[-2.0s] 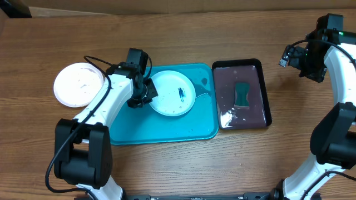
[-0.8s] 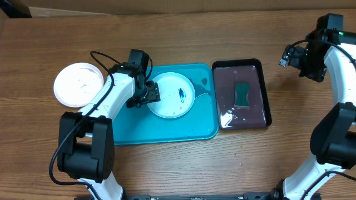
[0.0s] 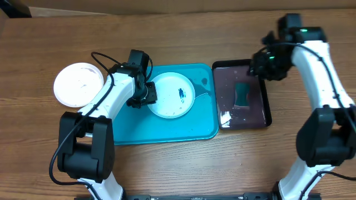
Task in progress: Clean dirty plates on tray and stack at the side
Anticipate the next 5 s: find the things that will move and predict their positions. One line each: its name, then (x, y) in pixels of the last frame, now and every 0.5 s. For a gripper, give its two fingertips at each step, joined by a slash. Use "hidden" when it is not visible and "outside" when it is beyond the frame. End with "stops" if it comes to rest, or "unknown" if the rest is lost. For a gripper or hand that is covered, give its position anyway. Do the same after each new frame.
robot's right gripper: (247, 76)/(261, 78) (233, 100)/(250, 99) (231, 107)/(250, 106) (236, 100)/(242, 100) (234, 91)/(242, 91) (235, 84)/(240, 83) (232, 87)/(249, 86) (230, 94)/(244, 94) (238, 98)/(238, 98) (238, 91)/(239, 91) (239, 92)/(239, 92)

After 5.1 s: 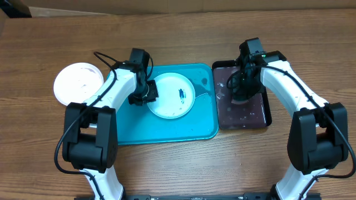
green sponge: (240, 91) (240, 91) (241, 87) (240, 81) (221, 75) (195, 80) (186, 89) (186, 94) (187, 95) (191, 95) (191, 95)
robot's left gripper: (146, 101)/(152, 100) (146, 100)/(150, 99) (149, 101)/(149, 101) (152, 101)/(153, 101) stops
robot's right gripper: (239, 92)/(239, 92) (239, 93)/(240, 93) (240, 88)/(240, 88) (239, 94)/(239, 94) (224, 74)/(224, 74) (194, 80)/(194, 80) (192, 83)/(192, 83) (192, 89)/(192, 89) (195, 91)/(195, 91) (195, 93)/(195, 93) (192, 96)/(192, 96)

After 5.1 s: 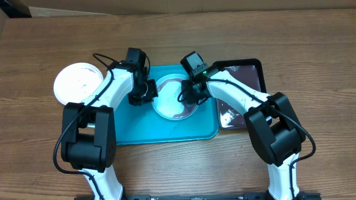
green sponge: (190, 95) (182, 100) (176, 98) (169, 96) (164, 94) (165, 86) (171, 77) (187, 72) (222, 75) (241, 92) (241, 97)
robot's right gripper: (190, 97)/(190, 97) (181, 103)/(181, 103) (170, 108)/(170, 108) (162, 100)/(162, 100) (162, 94)/(162, 94) (161, 84)/(161, 84) (173, 75)/(173, 75) (183, 67)/(183, 67) (223, 73)/(223, 73) (243, 92)/(243, 92) (235, 95)/(252, 96)

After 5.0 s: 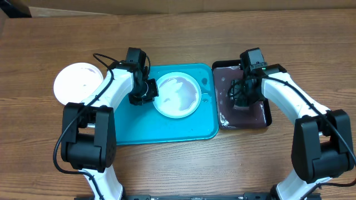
light blue plate: (177, 95) (177, 95) (177, 95) (177, 91) (182, 80) (203, 73) (219, 61) (232, 46) (246, 32) (249, 29) (250, 31)
robot's left gripper: (153, 99)/(153, 99) (150, 99)/(155, 98) (151, 100)/(155, 99) (153, 101)/(153, 101) (152, 78)/(152, 78) (177, 72)/(177, 72) (193, 57)/(193, 57) (219, 47)/(219, 47) (232, 27)/(232, 27) (237, 26)/(237, 26) (239, 27)/(239, 27)
robot's right gripper: (234, 95)/(252, 96) (264, 77)/(285, 82) (277, 77)/(303, 87) stops

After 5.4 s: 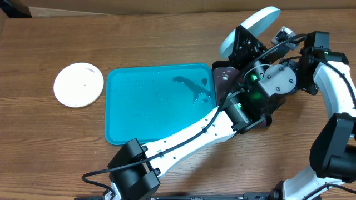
light blue plate: (250, 32) (249, 51) (255, 71) (202, 63) (118, 54) (85, 69) (76, 80) (78, 84) stops
robot's left gripper: (238, 27)/(238, 27) (234, 32)/(234, 32) (237, 63)/(237, 63) (178, 52)/(179, 52) (91, 67)/(91, 66) (47, 86)/(47, 85) (51, 96)/(64, 83) (91, 77)/(108, 63) (115, 70)/(135, 61) stops
robot's right gripper: (277, 77)/(303, 87) (277, 77)/(303, 87) (277, 77)/(303, 87) (278, 77)/(303, 87) (278, 77)/(303, 87) (278, 77)/(303, 87) (278, 77)/(303, 87) (278, 77)/(303, 87) (278, 77)/(303, 87) (277, 77)/(303, 87) (276, 55)/(310, 62)

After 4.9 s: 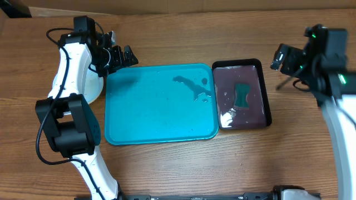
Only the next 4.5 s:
robot's left gripper: (117, 70)/(137, 61) (117, 70)/(137, 61) (117, 70)/(137, 61) (117, 70)/(137, 61) (117, 70)/(137, 61) (117, 70)/(137, 61) (117, 70)/(137, 61) (116, 70)/(137, 61) (100, 42)/(129, 38) (83, 61)/(118, 58)
robot's right gripper: (276, 56)/(307, 64) (310, 89)/outside (295, 112)/(337, 105) (266, 110)/(299, 103) (257, 112)/(287, 106) (253, 116)/(281, 111) stops

